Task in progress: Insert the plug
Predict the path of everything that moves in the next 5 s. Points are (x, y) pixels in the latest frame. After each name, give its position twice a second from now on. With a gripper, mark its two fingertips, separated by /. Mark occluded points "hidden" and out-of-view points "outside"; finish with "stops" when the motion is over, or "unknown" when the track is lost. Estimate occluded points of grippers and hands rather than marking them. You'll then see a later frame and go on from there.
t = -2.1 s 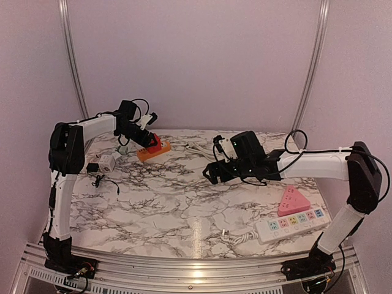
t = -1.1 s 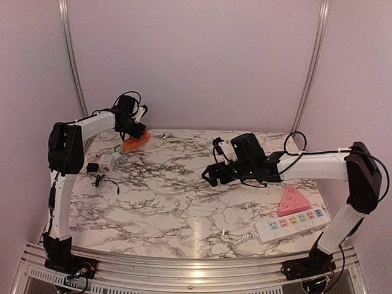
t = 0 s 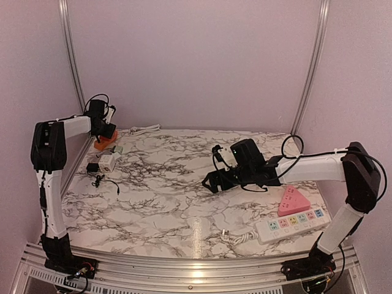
red cube adapter: (108, 135) (104, 141) (116, 146) (126, 147) (129, 146) (118, 136) (111, 137) stops
orange power strip: (106, 140) (102, 147) (115, 152) (126, 154) (129, 154) (117, 142) (112, 144) stops
bundled white cord: (145, 130) (142, 130) (147, 130) (154, 131) (158, 131) (158, 130) (153, 130) stops
white cube adapter: (107, 163) (107, 164) (114, 170) (119, 174) stops
small green charger: (118, 149) (118, 149) (129, 151) (139, 154) (143, 156) stops
small white charger: (116, 156) (116, 156) (131, 158) (142, 162) (146, 164) stops
small blue charger: hidden hidden (123, 162) (128, 166) (130, 168) stops
robot's left gripper: (101, 128)/(112, 132) (97, 137)/(107, 140) (111, 142)/(121, 146) (123, 144)/(132, 150) (124, 143)/(133, 148) (111, 129)/(121, 134) (105, 127)/(117, 132) (101, 130)/(114, 134) (100, 122)/(114, 124) (100, 114)/(110, 114) (104, 127)/(110, 127)
robot's right gripper: (203, 184)/(221, 177) (200, 187)/(218, 180) (187, 189)/(205, 181) (188, 190)/(207, 183) (188, 190)/(207, 182) (189, 192)/(208, 184) (190, 193)/(208, 185) (190, 194)/(209, 186) (190, 197)/(209, 189) stops

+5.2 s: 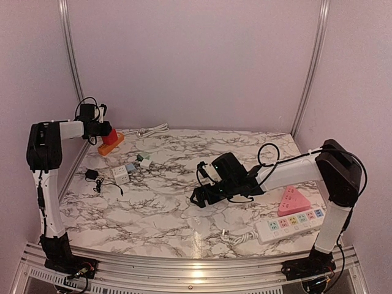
robot's left gripper: (106, 129)/(111, 129) (107, 129)/(109, 129) (108, 131)/(109, 131) (108, 131)/(109, 131) (108, 131)/(109, 131) (107, 129)/(113, 129) (108, 140)/(115, 139) (116, 145)/(121, 143) (113, 146)/(117, 144) (106, 139)/(110, 136) (123, 135)/(130, 130)

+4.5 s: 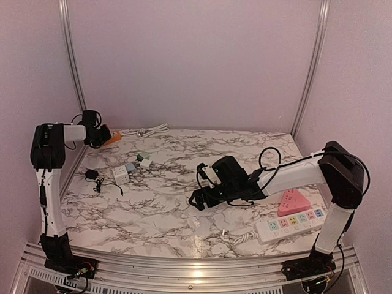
pink triangular power strip: (293, 202) (293, 202) (293, 202) (293, 202) (293, 202) (293, 202) (292, 202) (291, 201) (288, 199) (278, 192) (247, 180)
robot's left gripper: (107, 139)/(110, 136) (124, 133)/(132, 127) (139, 133)/(155, 128) (164, 153)/(184, 159) (172, 164)/(192, 174) (174, 165)/(194, 174) (175, 169)/(194, 178) (176, 172)/(196, 181) (176, 175)/(195, 183) stops
robot's right gripper: (190, 202)/(208, 195) (195, 199)/(215, 191) (222, 194)/(245, 191) (259, 189)/(280, 199) (276, 194)/(296, 210) (291, 193)/(309, 209) (286, 193)/(305, 207) (279, 190)/(300, 200) (281, 185)/(301, 197) (270, 179)/(290, 189) (237, 171)/(259, 175)

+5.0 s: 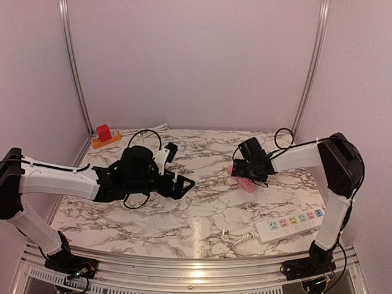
white cube adapter: hidden hidden hidden (121, 175) (121, 175) (121, 175) (121, 175) (120, 175) (124, 171) (132, 165) (159, 160)
pink triangular power strip: (245, 179) (222, 176) (208, 174) (199, 173) stops
robot's left gripper: (175, 176)/(194, 184) (161, 173)/(181, 178) (130, 162)/(152, 161) (115, 161)/(136, 158) (113, 169)/(134, 163) (108, 173)/(128, 166) (108, 176)/(127, 169) (112, 175)/(124, 171) (115, 172)/(127, 167) (125, 162)/(136, 157) (152, 156)/(160, 154)
robot's right gripper: (235, 170)/(257, 174) (213, 170)/(232, 168) (192, 177)/(209, 167) (191, 178)/(206, 165) (198, 165)/(216, 152) (205, 172)/(225, 160) (204, 176)/(223, 164) (202, 178)/(221, 167) (201, 178)/(220, 167) (197, 177)/(215, 166) (195, 181)/(207, 167)

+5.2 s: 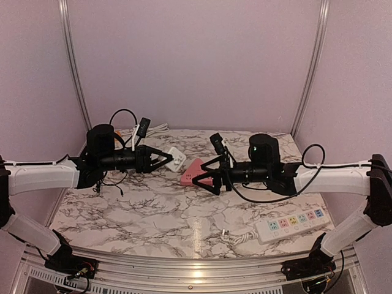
white cube adapter: (175, 159) (178, 169) (178, 180) (179, 187) (180, 189) (183, 196) (183, 198) (183, 199) (193, 195) (202, 172) (214, 170)
robot's left gripper: (167, 155)/(171, 158) (177, 165)/(173, 175) (179, 180)/(168, 194) (180, 179)/(167, 195) (179, 179)/(166, 195) (184, 187)/(171, 202) (185, 191)/(171, 205) (191, 185)/(168, 210) (186, 164)/(175, 183) (176, 145)/(185, 151) (174, 151)/(190, 150)
robot's right gripper: (193, 181)/(202, 168) (204, 178)/(196, 174) (195, 189)/(184, 196) (190, 194)/(178, 202) (195, 192)/(180, 200) (196, 188)/(179, 195) (184, 195)/(173, 200) (184, 196)/(174, 201) (196, 193)/(187, 196) (200, 166)/(203, 163) (209, 170)/(221, 166)

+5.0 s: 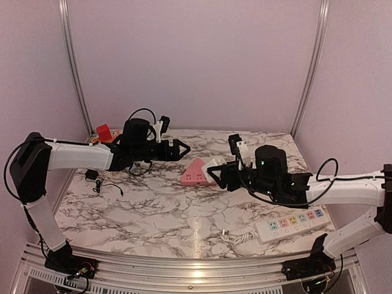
white cube adapter: (214, 170) (221, 174) (225, 172) (226, 169) (226, 169) (220, 171) stops
robot's left gripper: (173, 150)/(190, 150) (178, 173)/(194, 169) (181, 176)/(196, 171) (184, 181)/(198, 177) (183, 184)/(197, 180) (181, 185)/(196, 181) stops
robot's right gripper: (209, 170)/(220, 166) (212, 171)/(226, 168) (215, 167)/(229, 165) (217, 164)/(231, 162) (220, 165)/(231, 163) (213, 171)/(224, 168) (212, 167)/(223, 164) stops

